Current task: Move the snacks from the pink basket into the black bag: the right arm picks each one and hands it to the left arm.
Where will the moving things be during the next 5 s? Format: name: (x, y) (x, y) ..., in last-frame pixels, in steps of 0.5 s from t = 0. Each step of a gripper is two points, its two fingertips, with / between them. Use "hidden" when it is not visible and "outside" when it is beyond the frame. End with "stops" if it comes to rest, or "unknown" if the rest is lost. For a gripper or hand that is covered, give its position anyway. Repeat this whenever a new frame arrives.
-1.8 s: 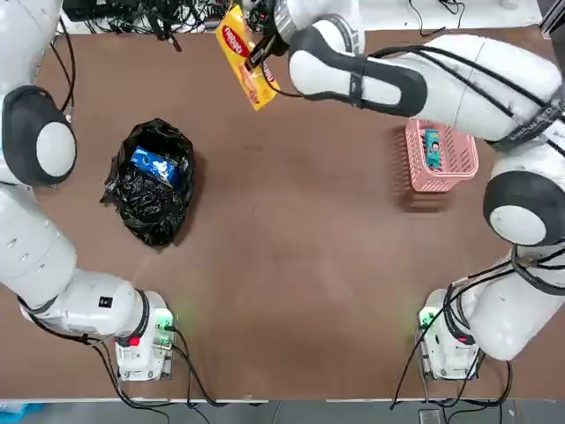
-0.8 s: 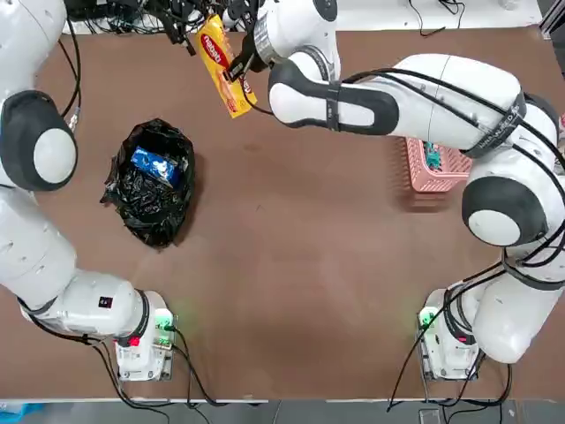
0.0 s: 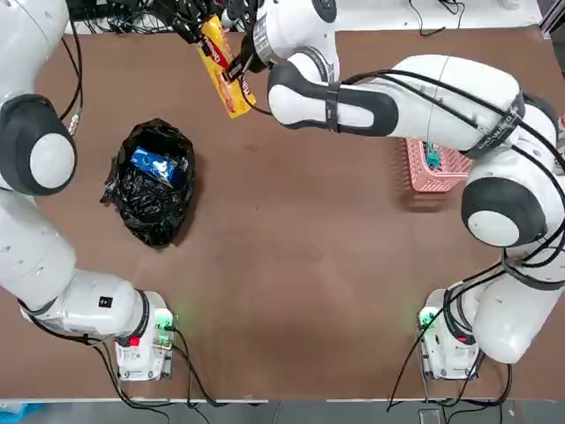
yellow snack pack: (225, 66) (224, 68) (211, 68) (177, 70) (152, 106) (129, 117) (134, 128) (141, 136) (148, 145) (140, 167) (133, 176)
left gripper: (209, 54)/(215, 34) (208, 56)/(213, 39) (194, 55)/(200, 39) (161, 58)/(166, 42) (137, 92)/(146, 81) (112, 108)/(119, 95) (119, 122)/(125, 109) (124, 131)/(130, 119) (131, 141)/(137, 129) (126, 145)/(134, 125) (115, 134)/(126, 108)
right gripper: (226, 79)/(231, 66) (221, 81)/(228, 64) (218, 83)/(226, 65) (235, 77)/(242, 60) (298, 49)/(305, 32) (356, 63)/(360, 47) (403, 75)/(406, 60) (421, 89)/(424, 75) (430, 105)/(433, 91) (431, 114)/(433, 100) (427, 120)/(431, 106)

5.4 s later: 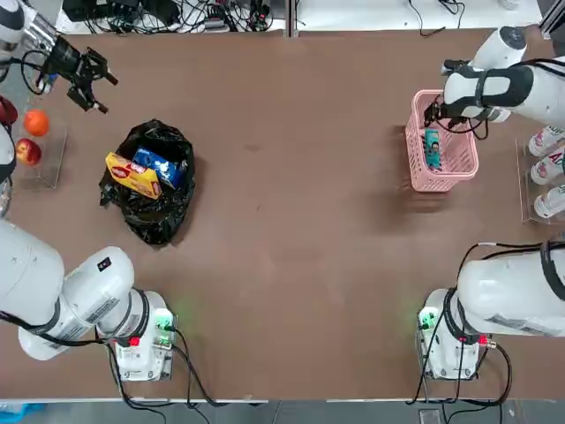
left gripper: (106, 111)/(117, 83) (99, 78)/(110, 48) (96, 52)/(108, 23) (98, 37)/(112, 11) (98, 33)/(112, 7) (96, 31)/(111, 6) stops
right gripper: (425, 126)/(430, 113) (423, 135)/(434, 128) (423, 141)/(437, 137) (423, 143)/(439, 140) (423, 145)/(440, 141) (424, 146)/(440, 143) (425, 147)/(440, 145) stops

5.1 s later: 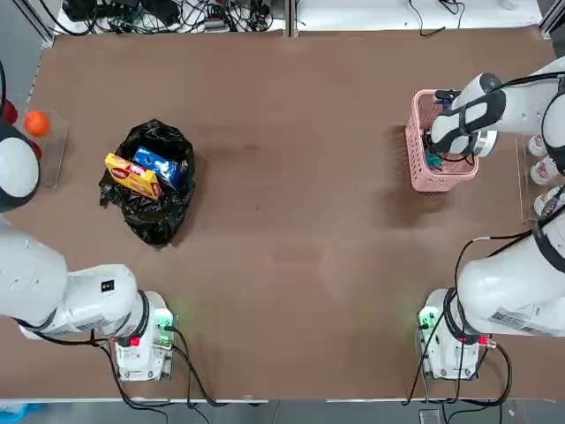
teal snack pack: (433, 148) (433, 148) (435, 144) (443, 134) (453, 122) (449, 111) (425, 102) (401, 93) (354, 83) (301, 73) (268, 68)
left gripper: (94, 29)/(109, 4) (94, 29)/(109, 4) (94, 29)/(109, 4) (94, 30)/(109, 5) (94, 30)/(109, 5) (95, 32)/(111, 7) (98, 36)/(114, 11) (101, 40)/(117, 14) (118, 37)/(134, 13) (138, 33)/(155, 10) (158, 36)/(173, 13)
right gripper: (426, 149)/(439, 148) (426, 148)/(438, 146) (429, 143)/(441, 141) (436, 134)/(449, 131) (444, 124)/(458, 119) (440, 113)/(455, 109) (417, 102)/(433, 100) (394, 91)/(411, 91) (347, 82)/(361, 80) (293, 74)/(305, 68) (260, 69)/(270, 62)

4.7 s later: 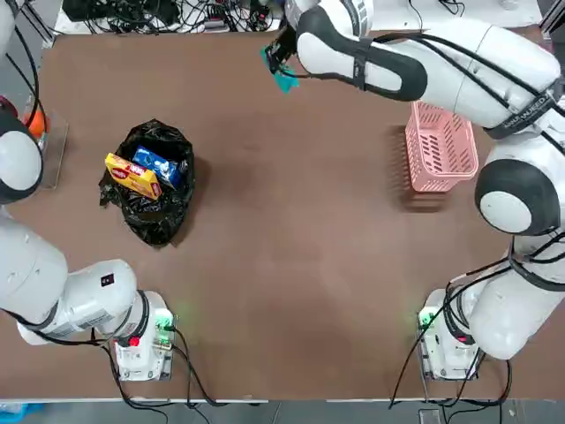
teal snack pack: (280, 69) (260, 67) (239, 65) (223, 64) (221, 66) (221, 67) (221, 68) (217, 74) (202, 81) (174, 101) (156, 130)
left gripper: (147, 32)/(163, 9) (165, 38)/(180, 15) (184, 44)/(197, 21) (200, 49)/(211, 30) (205, 49)/(215, 42) (210, 50)/(213, 46) (208, 51)/(212, 48) (205, 56)/(209, 53) (191, 63)/(195, 60) (163, 83)/(167, 81) (145, 114)/(148, 112)
right gripper: (272, 71)/(282, 64) (252, 68)/(262, 61) (232, 66)/(242, 59) (215, 65)/(225, 58) (213, 68)/(223, 60) (212, 68)/(223, 60) (211, 68)/(222, 60) (208, 71)/(217, 57) (209, 66)/(215, 51) (236, 40)/(242, 24) (301, 27)/(314, 12)

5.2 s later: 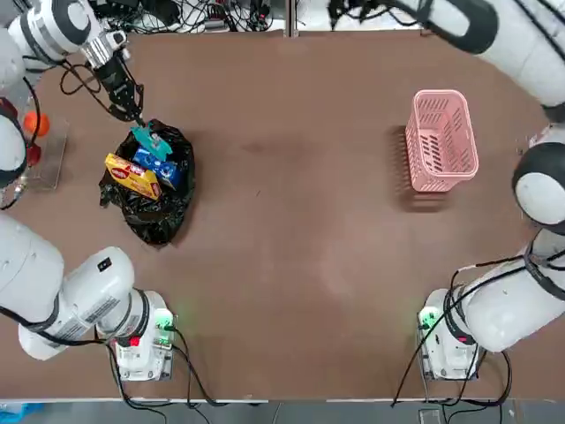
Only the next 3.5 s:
teal snack pack: (152, 142) (155, 155) (159, 169) stops
left gripper: (141, 127)/(145, 125) (135, 133)/(147, 124) (129, 139)/(150, 124) (94, 83)/(122, 67) (74, 38)/(102, 23) (76, 17)/(102, 5) outside outside
right gripper: (333, 29)/(350, 14) (392, 42)/(415, 34) (450, 55)/(480, 55) (464, 46)/(498, 46) (465, 40)/(500, 40) (467, 32)/(502, 30) (466, 25)/(500, 23) (466, 21)/(500, 18)

